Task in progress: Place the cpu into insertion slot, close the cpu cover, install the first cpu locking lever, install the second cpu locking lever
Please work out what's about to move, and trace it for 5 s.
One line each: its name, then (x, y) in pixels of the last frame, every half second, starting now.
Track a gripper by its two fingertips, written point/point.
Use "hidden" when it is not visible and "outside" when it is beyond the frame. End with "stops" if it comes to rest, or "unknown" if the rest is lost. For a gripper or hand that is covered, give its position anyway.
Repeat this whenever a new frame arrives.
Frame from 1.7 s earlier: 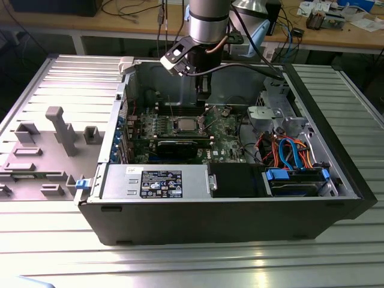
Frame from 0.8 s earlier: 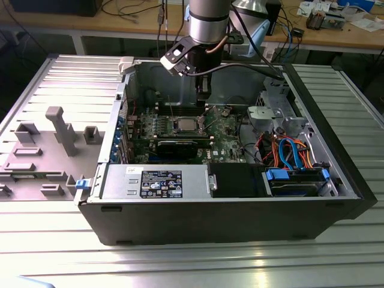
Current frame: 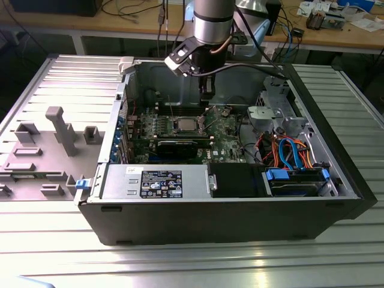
gripper: (203, 106)/(203, 106) (206, 106)/(206, 106) (206, 106)/(206, 106) (206, 106)/(206, 106) (210, 107)/(210, 106) (216, 107)/(216, 107) (221, 109)/(221, 108) (223, 110)/(223, 110) (223, 113)/(223, 112) stops

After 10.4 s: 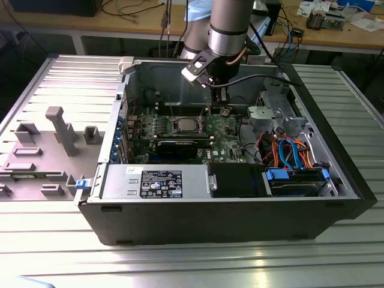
metal CPU socket cover: (205, 116) (204, 116) (204, 116) (203, 116) (203, 116) (202, 116) (202, 116) (202, 116) (201, 116) (199, 116) (191, 122)
gripper: (214, 113)/(214, 112) (213, 113)/(213, 112) (212, 112)/(212, 112) (212, 112)/(212, 112) (212, 112)/(212, 112) (210, 112)/(210, 112) (209, 112)/(209, 112) (208, 112)/(208, 112) stops

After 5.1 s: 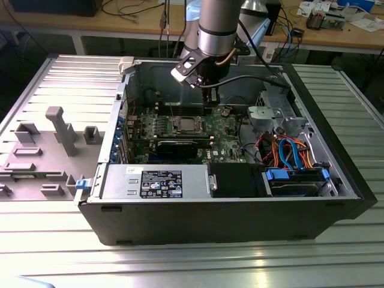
gripper: (206, 113)/(206, 113) (206, 113)/(206, 113) (203, 114)/(203, 114) (194, 115)/(194, 115) (189, 116)/(189, 116) (184, 118)/(184, 117) (182, 119)/(182, 119) (180, 122)/(180, 121) stops

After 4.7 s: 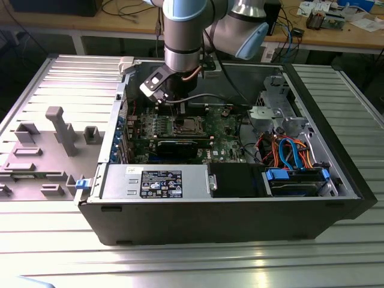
gripper: (179, 123)/(179, 123) (182, 123)/(182, 123) (188, 123)/(188, 123) (189, 123)/(189, 123) (189, 123)/(189, 123) (189, 122)/(189, 122) (189, 120)/(189, 120) (189, 119)/(189, 119) (190, 115)/(190, 115) (190, 112)/(190, 112) (190, 110)/(190, 110)

